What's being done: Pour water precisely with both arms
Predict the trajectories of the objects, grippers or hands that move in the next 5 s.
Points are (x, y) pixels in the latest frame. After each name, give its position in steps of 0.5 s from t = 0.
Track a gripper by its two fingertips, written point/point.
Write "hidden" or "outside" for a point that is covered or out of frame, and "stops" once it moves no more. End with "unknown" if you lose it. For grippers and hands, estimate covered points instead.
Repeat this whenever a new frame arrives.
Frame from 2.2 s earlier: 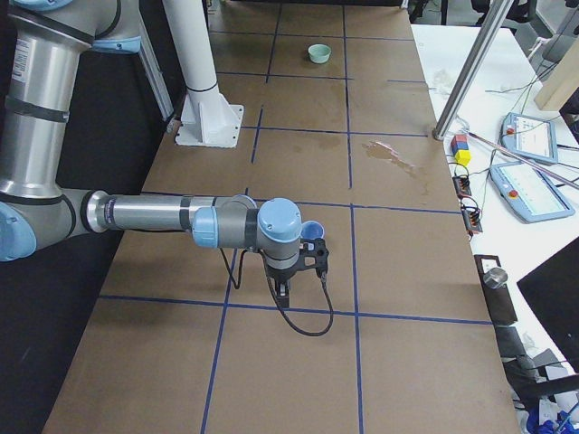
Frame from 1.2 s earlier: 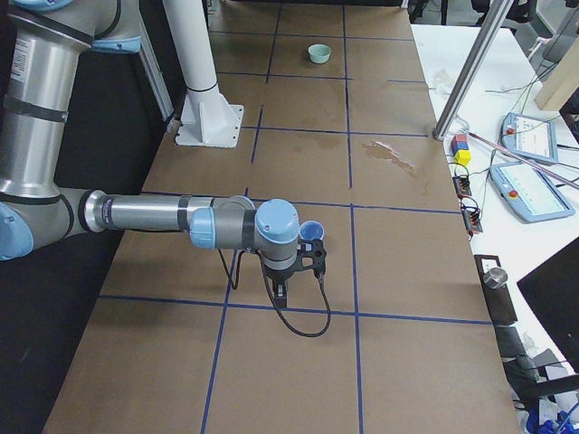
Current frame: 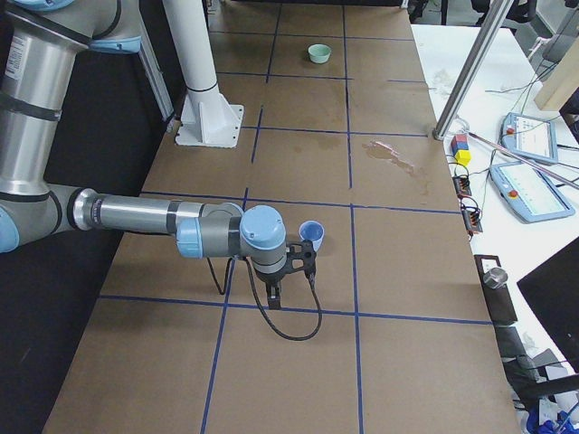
pale green bowl: (319, 53) (319, 53) (319, 53) (320, 54) (323, 58) (326, 62) (322, 80) (315, 103) (314, 114) (312, 124) (312, 125)
robot's left gripper: outside/(318, 2) (318, 3)/(317, 10) (320, 26)/(319, 33) (318, 45)/(318, 52) (315, 52)/(315, 56) (322, 58)/(322, 58) (325, 78)/(325, 78) (316, 106)/(316, 106) (314, 120)/(313, 120) (313, 121)/(313, 122) (314, 112)/(312, 119)
robot's right gripper: (274, 270)/(276, 302) (274, 270)/(276, 302) (274, 270)/(277, 301) (276, 268)/(279, 300) (276, 269)/(279, 301) (275, 270)/(278, 301) (275, 270)/(278, 301) (276, 268)/(279, 300) (278, 266)/(283, 297) stops

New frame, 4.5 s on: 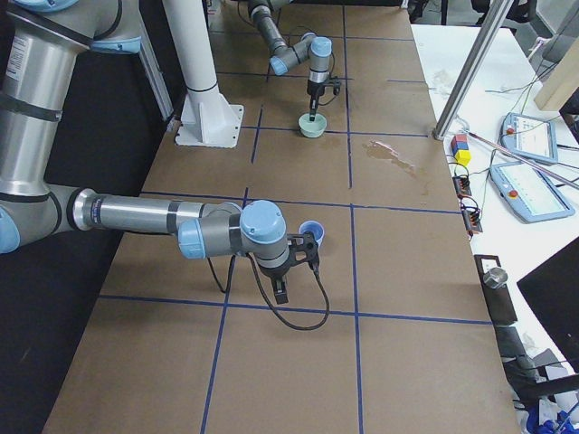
robot's left gripper: (313, 121)/(313, 122) (314, 110)/(313, 117) (314, 83)/(314, 88) (312, 71)/(312, 76) (311, 68)/(311, 72) (312, 66)/(312, 70) (313, 64)/(313, 69) stops
robot's right gripper: (278, 265)/(283, 296) (279, 261)/(284, 292) (285, 249)/(291, 278) (294, 226)/(298, 253) (295, 222)/(297, 247) (295, 222)/(295, 245) (294, 228)/(294, 249) (298, 228)/(298, 249) (301, 229)/(300, 251) (302, 228)/(302, 250) (306, 228)/(305, 251)

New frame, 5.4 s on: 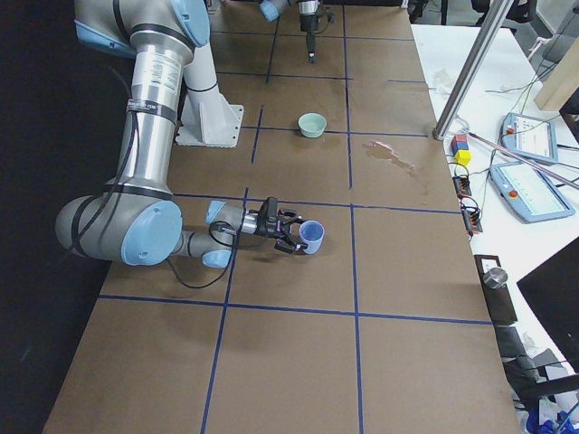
blue cup: (311, 237) (312, 237) (312, 238) (314, 237) (315, 236) (325, 226) (330, 198) (332, 159) (329, 138) (323, 130) (317, 122)
robot's right gripper: (309, 225)/(308, 247) (311, 229)/(310, 250) (315, 229)/(315, 250) (318, 227)/(317, 249) (322, 228)/(321, 247) (332, 220)/(333, 237) (339, 189)/(344, 202) (339, 150)/(345, 161) (327, 118)/(332, 127) (322, 111)/(327, 118) (320, 116)/(325, 120)

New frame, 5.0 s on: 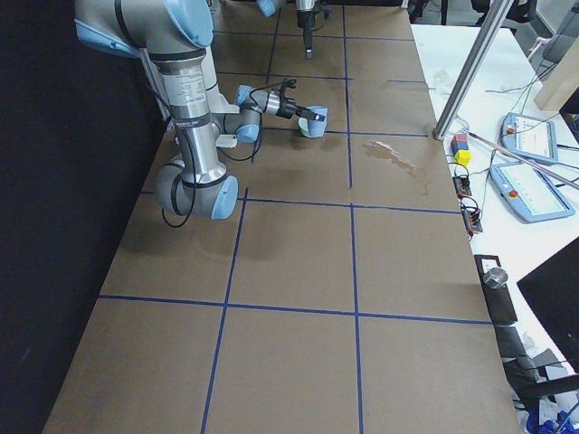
blue cup: (317, 121) (317, 121) (317, 121) (317, 119) (317, 117) (317, 123) (315, 133) (314, 162) (312, 204) (311, 231) (311, 240)
robot's right gripper: (320, 116)/(325, 119) (319, 119)/(326, 116) (318, 122)/(326, 115) (318, 122)/(326, 113) (319, 117)/(326, 113) (319, 109)/(325, 115) (320, 118)/(322, 133) (320, 159)/(321, 178) (319, 200)/(318, 221) (319, 223)/(318, 244) (319, 234)/(317, 254)

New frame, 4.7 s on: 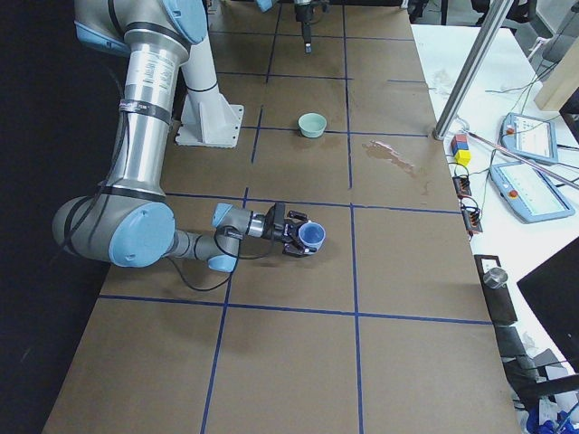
robot's left gripper: (309, 51)/(310, 55) (308, 48)/(309, 52) (308, 48)/(308, 52) (307, 47)/(308, 51) (307, 47)/(308, 51) (306, 48)/(307, 52) (304, 52)/(305, 57) (299, 72)/(300, 78) (306, 91)/(308, 100) (308, 103)/(311, 113) (308, 112)/(311, 121)
robot's right gripper: (319, 229)/(317, 249) (318, 235)/(317, 255) (318, 237)/(316, 258) (317, 235)/(315, 259) (318, 234)/(316, 258) (320, 230)/(318, 255) (325, 230)/(323, 255) (341, 236)/(341, 264) (356, 250)/(359, 281) (358, 260)/(366, 295) (332, 263)/(345, 296)

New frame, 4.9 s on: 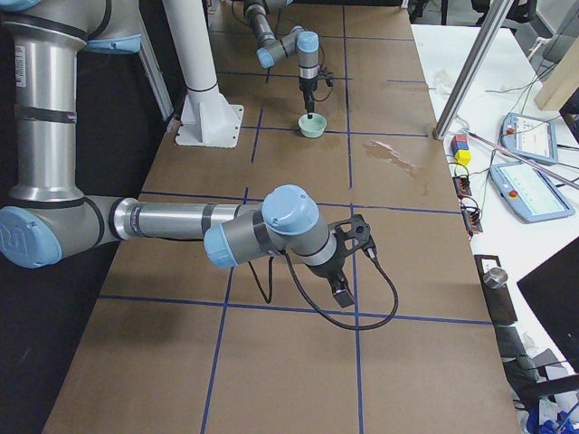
pale green bowl: (312, 125) (313, 124) (313, 122) (317, 106) (323, 82) (320, 70) (318, 58) (315, 50) (312, 49) stops
robot's left gripper: (308, 110)/(311, 120) (307, 117)/(309, 122) (309, 119)/(309, 119) (317, 102)/(317, 102) (323, 78)/(323, 78) (325, 57)/(325, 58) (322, 47)/(322, 48) (317, 46)/(317, 46) (313, 44)/(312, 45) (319, 35)/(317, 40) (332, 10)/(330, 17)
robot's right gripper: (338, 264)/(350, 298) (316, 261)/(331, 292) (304, 257)/(319, 288) (302, 257)/(316, 288) (299, 259)/(313, 290) (293, 261)/(306, 292) (292, 260)/(305, 291) (293, 260)/(306, 291) (293, 258)/(307, 289) (295, 257)/(307, 288) (292, 259)/(302, 290)

